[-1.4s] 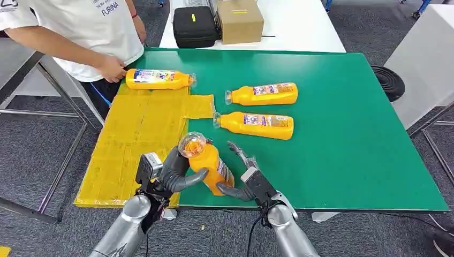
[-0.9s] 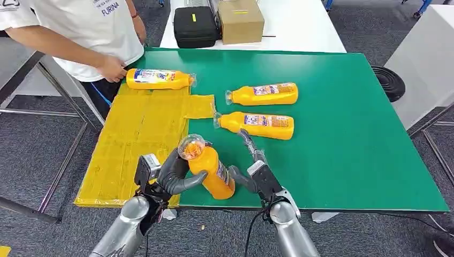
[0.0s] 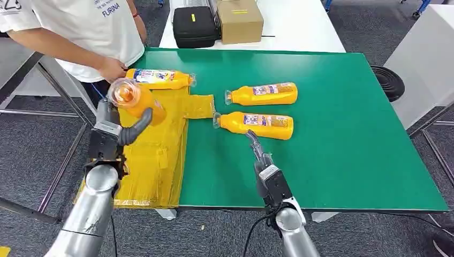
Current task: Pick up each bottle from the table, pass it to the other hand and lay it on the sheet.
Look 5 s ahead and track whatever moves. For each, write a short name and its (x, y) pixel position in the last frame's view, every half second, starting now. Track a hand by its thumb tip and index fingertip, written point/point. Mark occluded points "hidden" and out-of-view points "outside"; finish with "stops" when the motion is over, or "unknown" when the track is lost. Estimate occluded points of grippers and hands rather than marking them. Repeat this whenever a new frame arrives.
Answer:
orange detergent bottle: (139, 102) (134, 120) (128, 139) (128, 150) (131, 155) (133, 156) (135, 156) (139, 150) (144, 139) (148, 120) (152, 101)
left robot hand: (150, 109)/(118, 85) (148, 132)/(135, 109) (147, 154)/(152, 133) (149, 167)/(162, 146) (152, 173)/(167, 151) (155, 176)/(171, 154) (157, 179)/(179, 149) (156, 174)/(180, 144) (154, 168)/(177, 137) (153, 162)/(168, 127) (153, 157)/(159, 118)
right robot hand: (258, 175)/(248, 131) (269, 177)/(261, 131) (281, 179)/(275, 132) (287, 182)/(281, 133) (289, 183)/(282, 134) (289, 182)/(283, 132) (289, 182)/(283, 132) (289, 182)/(284, 133) (287, 179)/(286, 133) (281, 171)/(288, 133) (276, 163)/(290, 132)
human hand on the left: (127, 68)/(126, 75) (127, 68)/(126, 75) (126, 68)/(126, 75) (126, 67)/(126, 74) (126, 67)/(126, 74) (126, 67)/(126, 74) (127, 74)/(125, 82) (126, 104)/(122, 123) (140, 119)/(136, 142) (176, 111)/(178, 130) (213, 103)/(220, 117)

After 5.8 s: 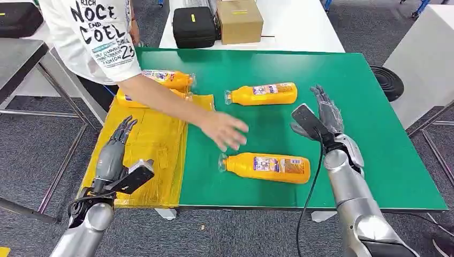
orange detergent bottle: (263, 94) (267, 118) (268, 127) (268, 133) stops
left robot hand: (152, 161)/(137, 120) (152, 164)/(136, 123) (145, 169)/(124, 130) (135, 178)/(109, 142) (127, 192)/(94, 157) (124, 199)/(90, 166) (128, 200)/(94, 168) (133, 196)/(98, 167) (134, 193)/(98, 165) stops
right robot hand: (291, 125)/(312, 88) (287, 120)/(301, 83) (268, 124)/(279, 84) (252, 138)/(260, 96) (246, 167)/(250, 126) (249, 185)/(253, 149) (255, 184)/(264, 148) (264, 178)/(275, 142) (264, 179)/(276, 144) (265, 181)/(278, 146) (268, 182)/(279, 146)
human hand on the left: (243, 126)/(248, 131) (242, 107)/(240, 119) (234, 107)/(234, 120) (200, 82)/(199, 94) (145, 39)/(140, 48) (128, 33)/(124, 40) (127, 42)/(129, 44) (129, 54)/(141, 48) (128, 55)/(142, 52) stops
human hand on the right: (136, 35)/(135, 45) (140, 35)/(141, 45) (142, 36)/(142, 46) (141, 35)/(142, 44) (139, 31)/(141, 40) (139, 27)/(141, 37) (139, 23)/(140, 32) (141, 20)/(142, 29) (145, 20)/(148, 29) stops

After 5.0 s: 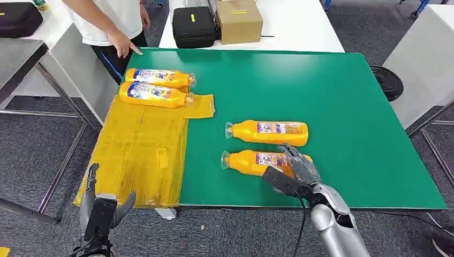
orange detergent bottle: (268, 165) (268, 165) (268, 165) (268, 165) (268, 165) (265, 162) (263, 159) (262, 155) (262, 153) (243, 158) (226, 158)
left robot hand: (134, 192)/(98, 165) (134, 192)/(98, 165) (133, 193)/(97, 166) (132, 193)/(96, 166) (132, 195)/(97, 168) (132, 198)/(97, 172) (131, 200)/(97, 173) (131, 199)/(97, 172) (132, 197)/(98, 171) (132, 192)/(97, 167) (138, 187)/(113, 163)
right robot hand: (268, 182)/(279, 146) (275, 186)/(279, 144) (280, 182)/(285, 141) (284, 180)/(288, 139) (286, 182)/(289, 143) (285, 180)/(287, 142) (282, 175)/(284, 138) (281, 172)/(284, 140) (281, 172)/(284, 143) (265, 179)/(266, 148) (248, 181)/(250, 149)
human hand on the left: (128, 54)/(142, 54) (128, 54)/(142, 54) (129, 53)/(142, 54) (131, 52)/(142, 54) (133, 51)/(142, 54) (140, 47)/(141, 54) (145, 44)/(142, 53) (146, 43)/(141, 53) (143, 45)/(138, 56) stops

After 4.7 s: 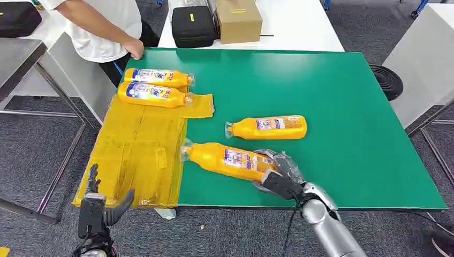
orange detergent bottle: (231, 161) (223, 157) (214, 152) (205, 149) (199, 155) (191, 162) (187, 164) (184, 165) (183, 167) (183, 169) (173, 154)
left robot hand: (132, 190)/(96, 165) (141, 186)/(124, 161) (151, 182)/(151, 158) (162, 179)/(173, 156) (170, 179)/(176, 153) (175, 178)/(181, 138) (178, 178)/(184, 134) (180, 177)/(186, 133) (182, 174)/(189, 140) (183, 174)/(189, 148) (176, 162)/(175, 135)
right robot hand: (253, 183)/(255, 151) (244, 180)/(247, 147) (234, 177)/(239, 144) (225, 175)/(231, 141) (218, 180)/(224, 148) (212, 188)/(216, 155) (208, 190)/(212, 157) (204, 191)/(208, 158) (200, 195)/(204, 162) (198, 198)/(204, 165) (209, 192)/(212, 158)

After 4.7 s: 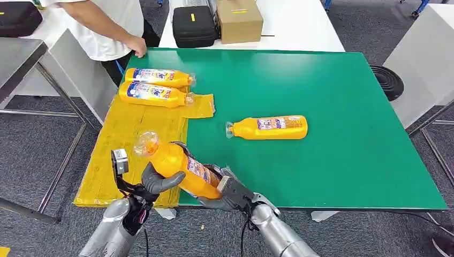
orange detergent bottle: (183, 169) (166, 144) (150, 118) (136, 104) (133, 134) (136, 149) (140, 151) (140, 156) (140, 157) (140, 159) (139, 161)
left robot hand: (184, 174)/(187, 149) (171, 154)/(168, 126) (158, 134)/(148, 102) (147, 123)/(135, 91) (145, 151)/(153, 125) (149, 166)/(162, 144) (153, 172)/(172, 145) (153, 174)/(176, 152) (153, 171)/(177, 152) (151, 168)/(173, 149) (150, 164)/(168, 146)
right robot hand: (198, 198)/(204, 165) (217, 188)/(217, 153) (236, 177)/(230, 142) (251, 170)/(244, 132) (245, 173)/(256, 130) (239, 175)/(258, 130) (237, 175)/(256, 130) (237, 176)/(256, 132) (236, 177)/(255, 134) (237, 179)/(256, 136) (239, 182)/(257, 139)
human hand on the left: (145, 47)/(143, 57) (145, 47)/(142, 57) (144, 47)/(141, 57) (143, 48)/(140, 57) (143, 48)/(140, 57) (146, 49)/(143, 59) (138, 51)/(135, 59) stops

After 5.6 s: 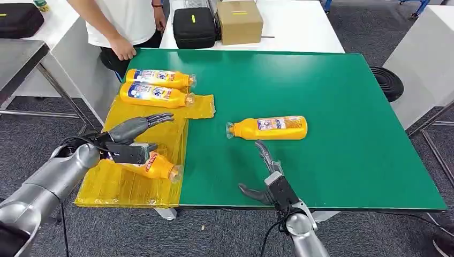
orange detergent bottle: (139, 161) (139, 160) (139, 159) (142, 152) (146, 136) (149, 120) stops
orange detergent bottle: (269, 128) (269, 128) (269, 128) (269, 128) (269, 128) (269, 128) (273, 151) (274, 156) stops
left robot hand: (157, 146)/(174, 119) (159, 146)/(172, 113) (160, 151)/(155, 108) (157, 154)/(132, 111) (158, 153)/(131, 111) (159, 151)/(130, 111) (159, 151)/(131, 111) (160, 152)/(132, 112) (159, 154)/(131, 114) (153, 162)/(123, 123) (145, 175)/(112, 137)
right robot hand: (239, 185)/(256, 142) (240, 183)/(258, 140) (262, 155)/(280, 113) (293, 119)/(306, 78) (295, 123)/(305, 84) (297, 128)/(304, 90) (293, 127)/(299, 89) (281, 126)/(286, 88) (263, 127)/(268, 87) (251, 142)/(257, 101) (243, 166)/(249, 125)
human hand on the left: (135, 51)/(132, 58) (133, 59)/(129, 67) (127, 93)/(121, 109) (141, 126)/(131, 152) (190, 123)/(183, 144) (238, 119)/(234, 135) (245, 139)/(248, 153) (211, 98)/(215, 111) (163, 50)/(161, 59) (143, 38)/(139, 45) (143, 46)/(140, 55)
human hand on the right: (158, 24)/(162, 33) (157, 23)/(161, 32) (152, 23)/(155, 31) (145, 26)/(148, 34) (142, 28)/(145, 36) (139, 31)/(142, 39) outside (143, 37)/(144, 45) (144, 36)/(144, 45) (145, 29)/(145, 38) (145, 18)/(147, 26)

